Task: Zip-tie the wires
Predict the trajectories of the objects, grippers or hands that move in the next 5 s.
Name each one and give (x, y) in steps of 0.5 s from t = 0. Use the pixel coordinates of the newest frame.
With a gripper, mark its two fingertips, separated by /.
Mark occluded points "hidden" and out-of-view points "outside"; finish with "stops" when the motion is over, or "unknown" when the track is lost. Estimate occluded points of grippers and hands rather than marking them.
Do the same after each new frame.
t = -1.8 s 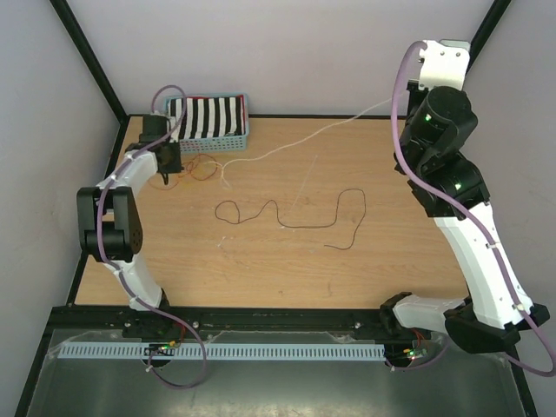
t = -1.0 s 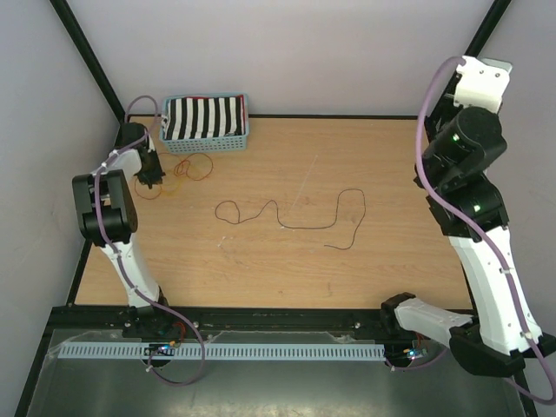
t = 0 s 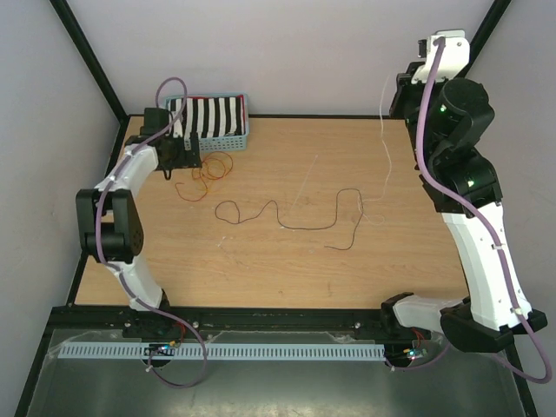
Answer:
white wire: (382, 165) (383, 166) (384, 165) (384, 165) (385, 165) (386, 165) (387, 166) (383, 167) (330, 142) (271, 145) (271, 165)
robot's left gripper: (174, 167)/(201, 165) (258, 154)/(281, 166) (305, 159)/(325, 171) (335, 174)/(353, 186) (349, 178)/(363, 188) (362, 180)/(368, 185) (362, 186)/(365, 189) (362, 159)/(362, 160) (287, 104)/(288, 104) (172, 153)/(173, 153) (152, 172)/(153, 171)
robot's right gripper: (402, 74)/(402, 74) (418, 73)/(418, 73) (421, 78)/(421, 78) (418, 82)/(418, 82) (421, 83)/(421, 83) (422, 84)/(422, 84) (425, 84)/(425, 84) (442, 92)/(442, 92) (426, 103)/(426, 103) (445, 126)/(445, 126) (469, 141)/(469, 141)

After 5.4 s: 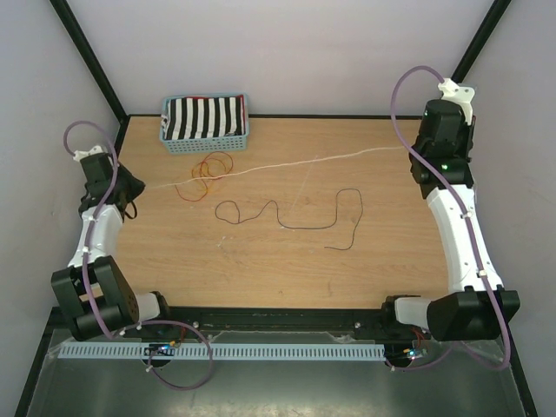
white wire: (269, 167) (306, 191) (306, 200) (306, 208) stops
pale yellow wire: (207, 173) (207, 173) (207, 173) (207, 173) (207, 173) (207, 173) (207, 173) (208, 172) (218, 164) (248, 115) (253, 112)
orange-yellow wire: (210, 169) (210, 169) (210, 169) (210, 169) (210, 169) (210, 169) (210, 169) (210, 169) (215, 168) (241, 163) (242, 162)
red wire: (206, 175) (206, 175) (206, 175) (206, 175) (206, 175) (206, 175) (206, 175) (206, 175) (212, 172) (240, 166) (242, 166)
robot's left gripper: (142, 183)/(143, 183) (200, 187)/(201, 186) (200, 209)/(200, 208) (198, 212)/(200, 212) (178, 219)/(195, 210) (164, 199)/(188, 186) (167, 189)/(192, 179) (169, 189)/(193, 179) (166, 182)/(191, 174) (175, 140)/(198, 138) (214, 128)/(233, 130)
robot's right gripper: (472, 143)/(472, 143) (443, 152)/(443, 152) (439, 167)/(446, 168) (412, 162)/(438, 166) (365, 165)/(388, 167) (281, 174)/(301, 175) (236, 161)/(250, 163) (238, 166)/(238, 166) (242, 134)/(242, 134) (265, 82)/(265, 82) (278, 88)/(278, 88)

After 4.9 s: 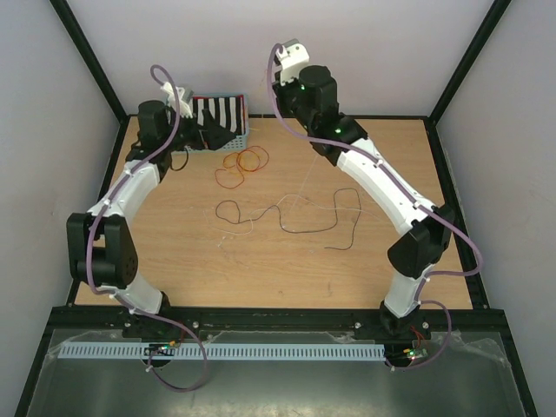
pale yellow wire: (253, 113) (255, 110) (259, 108) (231, 108) (196, 100) (187, 92) (182, 90) (168, 99) (164, 106) (210, 120) (267, 169)
robot's left gripper: (214, 132)/(233, 134) (226, 114)/(242, 115) (251, 118)/(254, 119) (227, 101)/(228, 100) (152, 78)/(153, 78) (141, 68)/(142, 68) (138, 72)/(139, 71) (100, 90)/(101, 89) (106, 128)/(106, 127) (138, 133)/(138, 133) (202, 181)/(202, 180)
robot's right gripper: (276, 88)/(276, 88) (281, 97)/(281, 97) (280, 96)/(280, 96) (280, 99)/(281, 98) (258, 149)/(278, 137) (239, 181)/(253, 167) (226, 183)/(235, 175) (237, 143)/(237, 143) (257, 60)/(257, 60) (328, 111)/(328, 111) (385, 175)/(385, 175)

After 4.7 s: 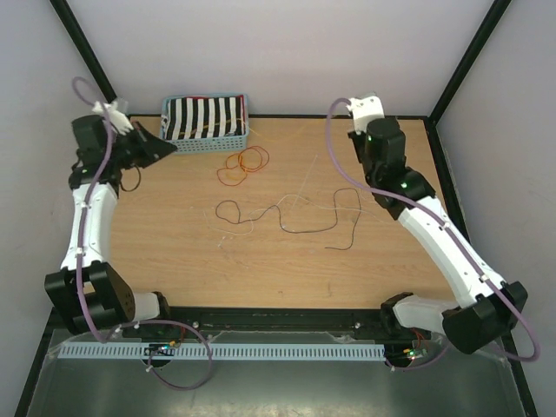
pale yellow wire: (245, 132) (285, 199) (289, 205) (292, 211) stops
orange-yellow wire: (245, 162) (245, 162) (245, 162) (245, 162) (245, 162) (245, 162) (245, 162) (245, 163) (246, 160) (256, 129) (261, 106)
red wire: (242, 165) (242, 165) (242, 165) (242, 165) (242, 165) (242, 165) (242, 165) (242, 165) (242, 165) (254, 151) (265, 151)
robot's left gripper: (175, 147)/(175, 146) (211, 201)/(212, 201) (214, 213)/(214, 213) (217, 221)/(218, 221) (213, 220)/(219, 219) (194, 206)/(211, 202) (180, 183)/(206, 179) (179, 180)/(204, 176) (177, 175)/(202, 171) (185, 146)/(207, 145) (214, 128)/(235, 131)
robot's right gripper: (368, 135)/(368, 135) (387, 183)/(387, 183) (379, 196)/(379, 196) (372, 203)/(380, 202) (368, 187)/(387, 185) (328, 179)/(349, 176) (260, 164)/(279, 160) (237, 171)/(252, 170) (242, 161)/(242, 161) (249, 76)/(249, 76) (262, 60)/(262, 60)

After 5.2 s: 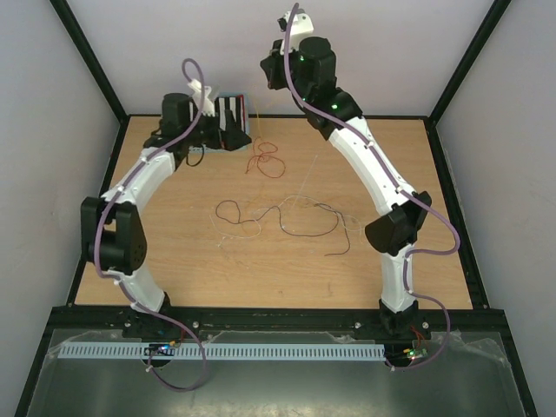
orange-yellow wire: (259, 107) (267, 109) (269, 106) (264, 94) (273, 108) (282, 120) (288, 125) (301, 137) (318, 140) (329, 137) (330, 144)
red wire: (266, 159) (267, 159) (268, 159) (258, 155) (255, 160) (254, 164) (250, 164) stops
robot's left gripper: (229, 135)/(250, 139) (238, 133)/(259, 136) (257, 128)/(272, 129) (244, 118)/(245, 118) (251, 116)/(252, 116) (229, 110)/(229, 111) (217, 118)/(218, 119) (217, 153)/(220, 155) (241, 144)/(260, 161) (259, 143)/(277, 163) (282, 132)/(300, 154)
robot's right gripper: (263, 62)/(263, 62) (264, 60)/(264, 60) (268, 52)/(268, 52) (296, 65)/(296, 65) (314, 93)/(314, 93) (345, 108)/(345, 108) (361, 119)/(361, 119) (375, 129)/(375, 129) (363, 118)/(363, 118) (349, 117)/(349, 117) (341, 119)/(341, 119)

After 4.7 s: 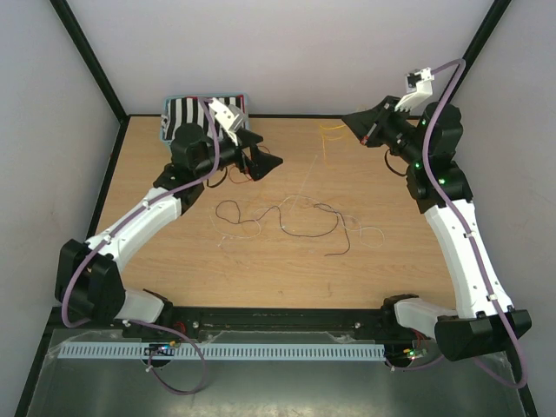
orange-yellow wire: (331, 136) (330, 146) (331, 143) (328, 143) (324, 141) (313, 145) (306, 180) (298, 203) (296, 210) stops
robot's left gripper: (264, 139)/(283, 159) (294, 131)/(313, 153) (301, 122)/(320, 140) (307, 121)/(318, 132) (294, 126)/(295, 127) (275, 142)/(276, 143) (275, 192)/(276, 193) (264, 210)/(265, 210) (243, 218)/(244, 219) stops
robot's right gripper: (345, 116)/(345, 116) (341, 121)/(341, 121) (342, 121)/(342, 121) (342, 121)/(342, 121) (358, 121)/(358, 121) (357, 136)/(357, 136) (364, 172)/(364, 172) (357, 201)/(357, 201) (346, 208)/(354, 209) (326, 202)/(338, 202) (314, 197)/(329, 194)

